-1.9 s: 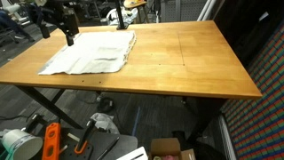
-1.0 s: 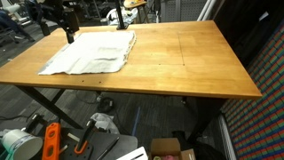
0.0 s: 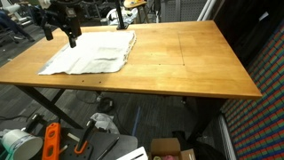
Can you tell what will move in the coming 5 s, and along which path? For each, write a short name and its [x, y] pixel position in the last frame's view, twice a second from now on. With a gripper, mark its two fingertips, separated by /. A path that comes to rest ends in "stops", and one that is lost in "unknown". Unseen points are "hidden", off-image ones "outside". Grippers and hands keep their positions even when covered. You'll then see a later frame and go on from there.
gripper: [74, 47]/[52, 40] [98, 52]/[80, 47] [120, 60]/[101, 56] [128, 67]/[110, 63] [128, 67]/[109, 64] [125, 66]/[106, 63] [120, 68]/[110, 66] [115, 67]/[113, 67] [112, 66]/[111, 66] [109, 61]/[107, 60] [110, 52]/[108, 51]

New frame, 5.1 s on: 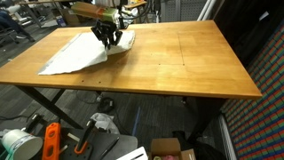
white cloth: [88, 51] [86, 51] [83, 51] [81, 51] [79, 51] [78, 51] [76, 51] [75, 51] [77, 52] stops
gripper: [110, 51]/[108, 51] [104, 50]/[102, 50] [92, 49]/[91, 49] [82, 50]/[80, 50] [72, 49]/[70, 49] [64, 48]/[62, 48] [53, 51]/[52, 51] [50, 52]/[49, 52] [54, 58]/[50, 58] [42, 61]/[26, 60] [27, 51]/outside

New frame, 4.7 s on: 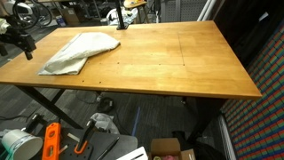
gripper: [30, 59]/[7, 56] [37, 40]/[11, 32] [76, 31]/[57, 22] [103, 35]/[89, 28] [119, 39]/[105, 34] [119, 44]/[104, 39] [121, 44]/[106, 40] [122, 45]/[109, 40] [119, 45]/[113, 43] [117, 44]/[115, 44] [115, 42]/[113, 41]

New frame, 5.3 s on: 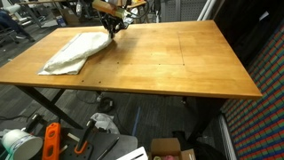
gripper: [112, 39]/[111, 38] [107, 34]/[106, 34] [98, 32]/[96, 31] [90, 30]/[88, 29] [84, 27]/[83, 26] [93, 33]/[85, 29] [102, 41]/[91, 38] [103, 45]/[95, 43] [101, 44]/[99, 44] [102, 42]/[101, 42] [107, 39]/[105, 39]

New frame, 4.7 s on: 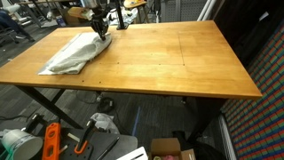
gripper: [104, 40]/[103, 40] [110, 39]/[105, 37] [111, 39]/[100, 38] [108, 44]/[96, 44] [111, 43]/[99, 44] [114, 42]/[103, 42] [117, 41]/[105, 41] [117, 40]/[105, 40] [117, 41]/[105, 41] [116, 44]/[105, 44] [119, 42]/[107, 42]

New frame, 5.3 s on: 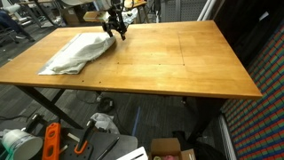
white cloth: [79, 52] [79, 52] [80, 52] [80, 52] [80, 52] [79, 52] [78, 52] [76, 53] [73, 54] [72, 52] [71, 50]
gripper: [124, 40]/[113, 38] [129, 38]/[119, 36] [129, 37]/[117, 35] [125, 44]/[114, 43] [120, 43]/[117, 43] [119, 41]/[119, 41] [113, 35]/[112, 35] [95, 38]/[95, 38] [79, 37]/[79, 37] [69, 33]/[68, 33] [65, 28]/[65, 28]

